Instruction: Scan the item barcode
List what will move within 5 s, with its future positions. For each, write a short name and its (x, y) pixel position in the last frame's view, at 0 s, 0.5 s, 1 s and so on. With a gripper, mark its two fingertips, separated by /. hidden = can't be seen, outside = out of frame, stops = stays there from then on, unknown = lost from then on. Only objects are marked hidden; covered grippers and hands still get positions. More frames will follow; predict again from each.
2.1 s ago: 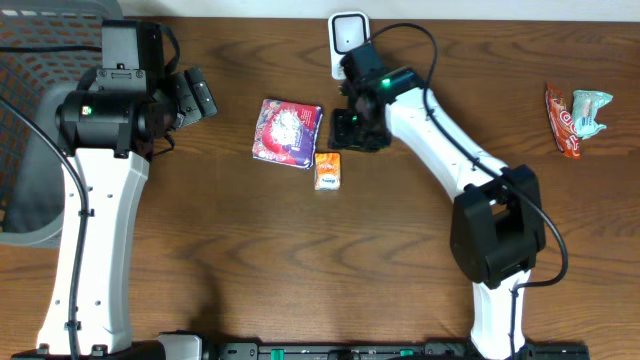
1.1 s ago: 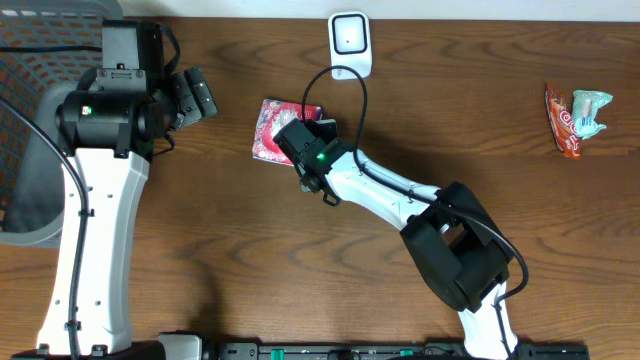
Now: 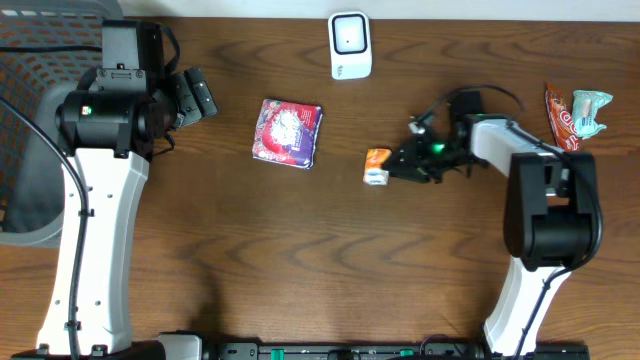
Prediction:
small orange packet: (377, 166) (376, 165) (370, 162) (361, 158) (356, 151) (361, 137) (377, 106) (392, 78) hidden hidden hidden
right gripper: (384, 169)/(388, 161) (389, 154)/(391, 147) (381, 150)/(382, 144) (367, 152)/(368, 147) (358, 150)/(358, 145) (363, 136)/(363, 132) (377, 108)/(379, 99) (382, 71)/(384, 50) (364, 50)/(369, 29) (348, 41)/(361, 32) (452, 64)/(459, 48)

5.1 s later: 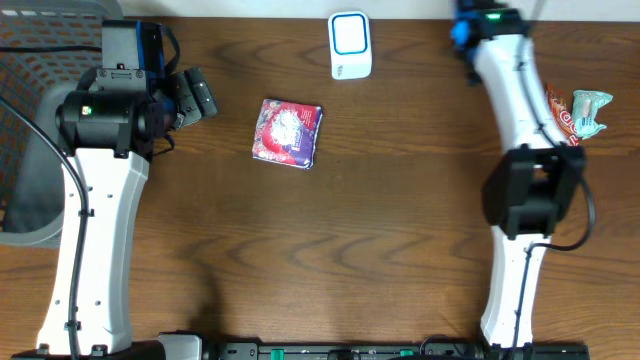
purple and red pouch: (287, 133) (287, 133) (287, 133) (287, 133) (291, 153) (292, 158) (292, 158) (284, 171) (286, 173) stops
right gripper: (468, 68)/(474, 50) (482, 88)/(498, 77) (397, 93)/(395, 66) (302, 96)/(293, 73) (300, 142)/(329, 134) (298, 149)/(327, 144) (294, 143)/(310, 138) (308, 163)/(316, 156) (306, 167)/(314, 160) (302, 158)/(308, 153) (303, 170)/(309, 165)

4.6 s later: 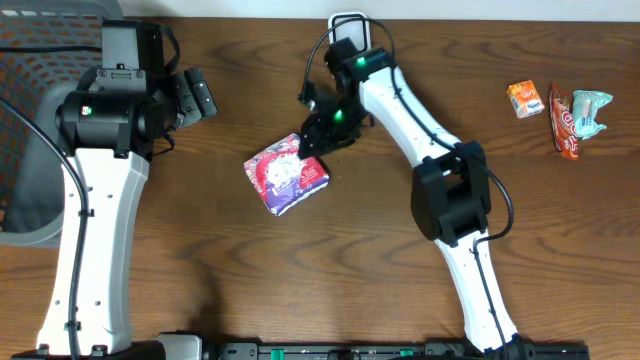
purple and red pouch: (286, 174) (286, 178) (352, 149) (386, 136) (371, 140) (336, 144) (322, 145) (322, 145) (322, 145) (336, 140) (380, 141)
right gripper: (301, 156)/(307, 151) (303, 174)/(309, 169) (352, 144)/(360, 141) (374, 134)/(383, 132) (332, 143)/(352, 137) (304, 125)/(315, 103) (330, 115)/(333, 85) (347, 128)/(356, 105) (337, 141)/(341, 132) (352, 139)/(354, 134) (385, 141)/(390, 138)

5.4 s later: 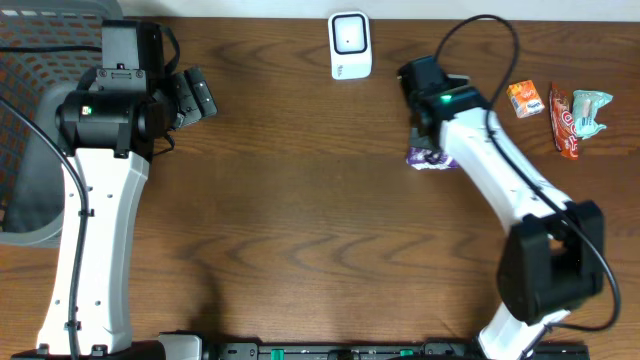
purple and red pouch: (434, 146) (402, 144) (375, 143) (373, 137) (368, 122) (377, 52) (370, 35) (383, 21) (470, 65) (573, 126) (573, 126)
right gripper: (420, 146)/(430, 146) (392, 132)/(396, 116) (373, 123)/(373, 96) (393, 133)/(395, 122) (380, 129)/(381, 123) (384, 74)/(384, 64) (373, 62)/(375, 51) (390, 43)/(390, 32) (472, 69)/(483, 53) (568, 107)/(592, 86) (536, 161)/(548, 137)

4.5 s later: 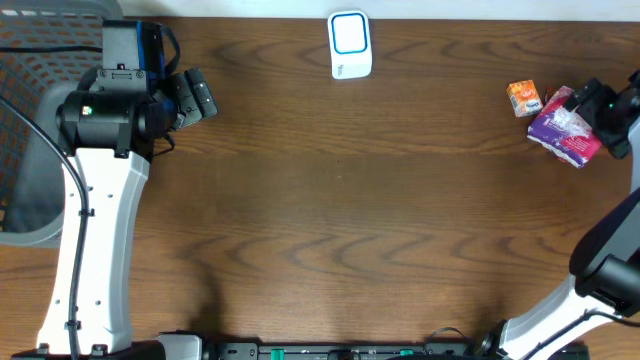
right gripper: (568, 107)/(592, 86) (536, 161)/(548, 137) (504, 214)/(505, 189) (476, 256)/(468, 228) (455, 251)/(447, 212) (446, 236)/(467, 209) (443, 219)/(499, 209) (443, 212)/(500, 201) stops

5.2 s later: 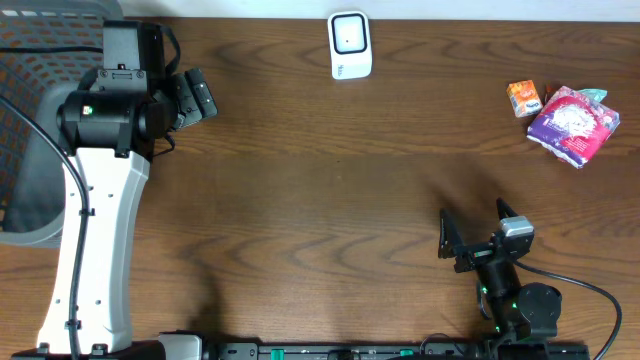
left gripper: (193, 118)/(210, 112) (192, 130)/(209, 124) (173, 167)/(211, 163) (154, 205)/(214, 201) (151, 201)/(213, 199) (154, 199)/(215, 198) (158, 202)/(217, 201) stops

